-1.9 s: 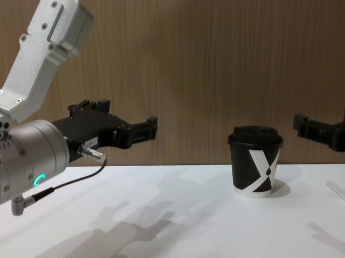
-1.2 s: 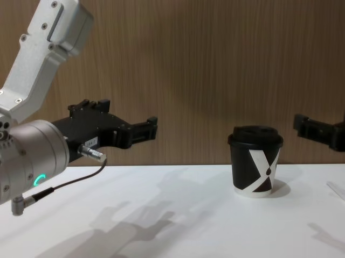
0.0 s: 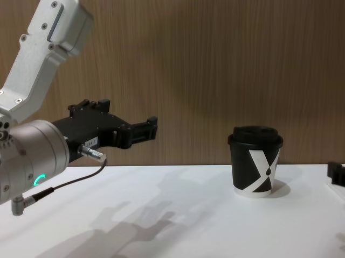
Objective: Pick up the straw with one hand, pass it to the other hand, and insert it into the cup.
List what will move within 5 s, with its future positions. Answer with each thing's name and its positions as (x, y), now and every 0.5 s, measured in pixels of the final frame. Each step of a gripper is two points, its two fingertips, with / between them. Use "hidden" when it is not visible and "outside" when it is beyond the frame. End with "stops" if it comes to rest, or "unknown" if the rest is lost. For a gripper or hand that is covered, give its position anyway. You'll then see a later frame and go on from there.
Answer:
right gripper: (330, 169)/(344, 164) (341, 196)/(344, 193) (339, 211)/(344, 208) (341, 217)/(344, 214) (342, 219)/(344, 217) outside outside outside outside outside outside

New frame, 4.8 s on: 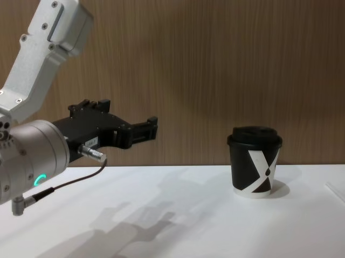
white straw: (337, 191) (337, 191) (337, 191) (331, 195) (325, 198) (324, 197) (328, 180) (336, 137) (338, 91) (326, 70) (308, 78)

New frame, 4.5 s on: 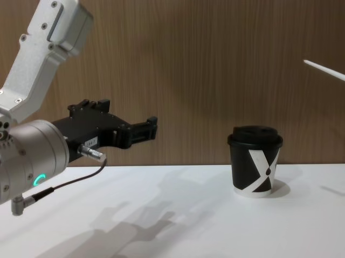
white straw: (326, 70) (308, 78) (295, 84) (291, 89) (289, 90) stops
left gripper: (106, 104)/(154, 123) (106, 104)/(154, 123) (106, 104)/(154, 123) (106, 104)/(154, 123) (118, 102)/(164, 121) (141, 98)/(186, 112) (171, 92)/(215, 96) (195, 93)/(238, 84) (216, 98)/(255, 76) (236, 103)/(272, 68) (249, 107)/(282, 71)

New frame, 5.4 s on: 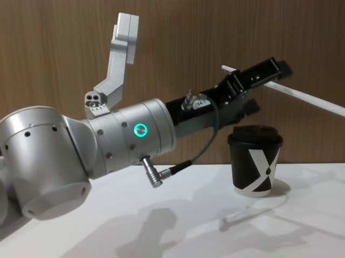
white straw: (289, 91) (289, 91) (289, 93) (288, 95) (288, 95) (288, 99) (288, 99) (288, 97) (289, 82) (290, 67) (275, 66)
left gripper: (256, 106)/(288, 68) (260, 103)/(292, 66) (267, 97)/(284, 73) (272, 91)/(278, 80) (273, 87)/(277, 83) (271, 87)/(274, 84) (272, 85)/(275, 82) (272, 78)/(276, 75) (273, 54)/(277, 51) (274, 29)/(278, 27) (263, 27)/(267, 25)

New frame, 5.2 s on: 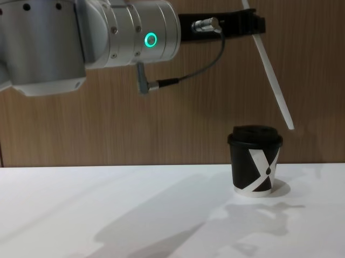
white straw: (268, 66) (265, 65) (262, 63) (261, 63) (260, 64) (260, 66) (259, 67) (258, 70) (261, 82) (272, 104) (278, 117)
left gripper: (259, 26)/(263, 25) (258, 24)/(262, 23) (258, 23)/(261, 22) (258, 27)/(262, 26) (258, 32)/(262, 32) (259, 36)/(263, 37) (258, 38)/(262, 39) (257, 43)/(261, 44) (253, 47)/(265, 48) (244, 50)/(275, 52) (237, 54)/(282, 56)

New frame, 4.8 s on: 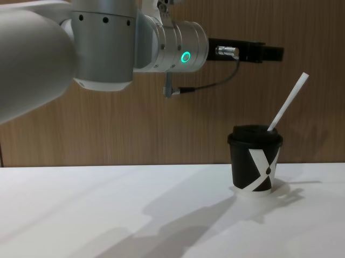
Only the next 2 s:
left gripper: (238, 52)/(281, 54) (235, 57)/(281, 60) (224, 63)/(270, 67) (218, 63)/(263, 68) (219, 67)/(264, 71)

